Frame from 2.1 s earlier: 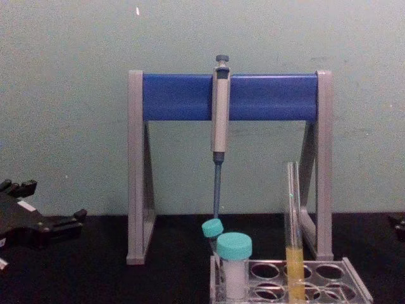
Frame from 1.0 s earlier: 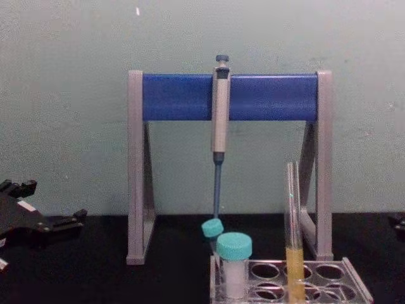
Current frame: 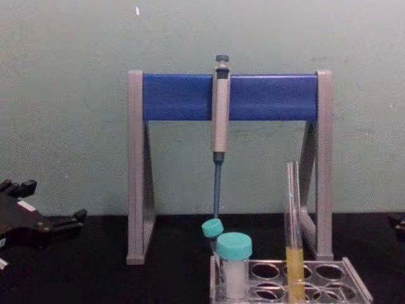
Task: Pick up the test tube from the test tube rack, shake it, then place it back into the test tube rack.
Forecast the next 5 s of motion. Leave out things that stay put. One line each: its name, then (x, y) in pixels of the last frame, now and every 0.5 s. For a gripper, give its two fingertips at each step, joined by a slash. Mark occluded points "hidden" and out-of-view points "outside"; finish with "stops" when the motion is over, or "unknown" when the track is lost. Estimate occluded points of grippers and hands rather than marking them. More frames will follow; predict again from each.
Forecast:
robot's right gripper: (392, 217)/outside (392, 217)/outside (392, 217)/outside (392, 217)/outside (392, 217)/outside (390, 218)/outside (355, 218)/(400, 193) (313, 228)/(353, 205) (280, 227)/(319, 207) (264, 218)/(302, 202) (258, 216)/(295, 202)

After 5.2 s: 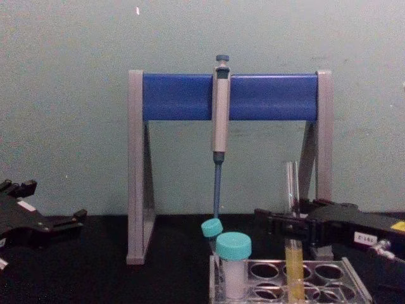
glass test tube with yellow liquid: (293, 237) (293, 237) (294, 237) (295, 237) (296, 235) (295, 219) (301, 179) (299, 161) (296, 144) (314, 147) (303, 150)
robot's right gripper: (258, 216)/(295, 202) (264, 213)/(290, 204) (274, 210)/(283, 206) (274, 210)/(283, 207) (275, 209)/(284, 205) (275, 188)/(284, 184) (281, 151)/(291, 147) (275, 113)/(285, 110) (270, 110)/(279, 107) (303, 114)/(313, 111) (283, 121)/(293, 117)

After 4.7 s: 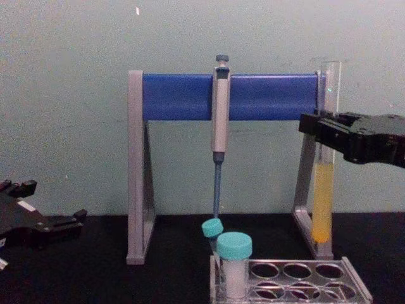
glass test tube with yellow liquid: (326, 152) (283, 148) (289, 133) (315, 138) (325, 160) (307, 159) (288, 148) (292, 144) (293, 143) (320, 139) (325, 156)
robot's right gripper: (305, 119)/(315, 116) (263, 115)/(272, 112) (272, 103)/(282, 101) (298, 106)/(309, 104) (309, 127)/(319, 123) (270, 124)/(281, 120) (263, 116)/(273, 113) (274, 114)/(284, 111) (275, 113)/(285, 110) (302, 108)/(313, 105) (315, 125)/(326, 121)

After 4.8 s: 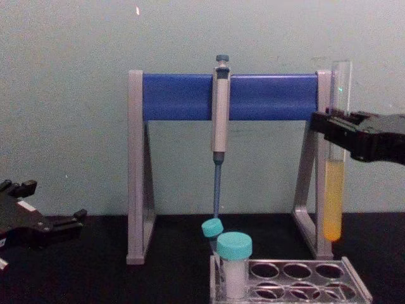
glass test tube with yellow liquid: (337, 151) (308, 164) (281, 155) (292, 147) (304, 146) (306, 145) (305, 144) (303, 164) (302, 182) (302, 190) (301, 199)
robot's right gripper: (316, 119)/(327, 115) (287, 129)/(297, 125) (256, 123)/(266, 120) (273, 115)/(283, 112) (288, 114)/(298, 111) (288, 114)/(299, 111) (287, 113)/(297, 110) (285, 131)/(295, 128) (283, 148)/(293, 145) (283, 154)/(293, 151) (282, 164)/(291, 160)

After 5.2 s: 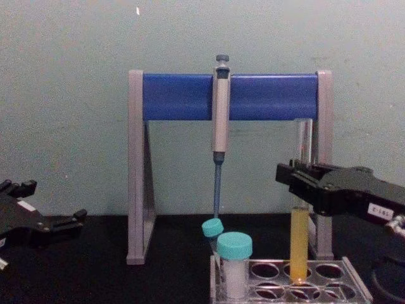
glass test tube with yellow liquid: (301, 203) (300, 218) (298, 231) (296, 234) (292, 236) stops
robot's right gripper: (282, 170)/(291, 166) (282, 186)/(291, 182) (279, 202)/(289, 198) (277, 210)/(287, 206) (276, 213)/(285, 208) (270, 215)/(288, 206) (261, 219)/(298, 202) (265, 218)/(304, 199) (325, 216)/(369, 198) (356, 234)/outside (364, 257)/outside

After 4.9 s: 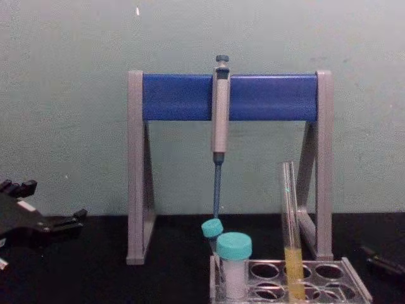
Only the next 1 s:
robot's right gripper: (365, 252)/outside (358, 273)/outside (358, 273)/outside

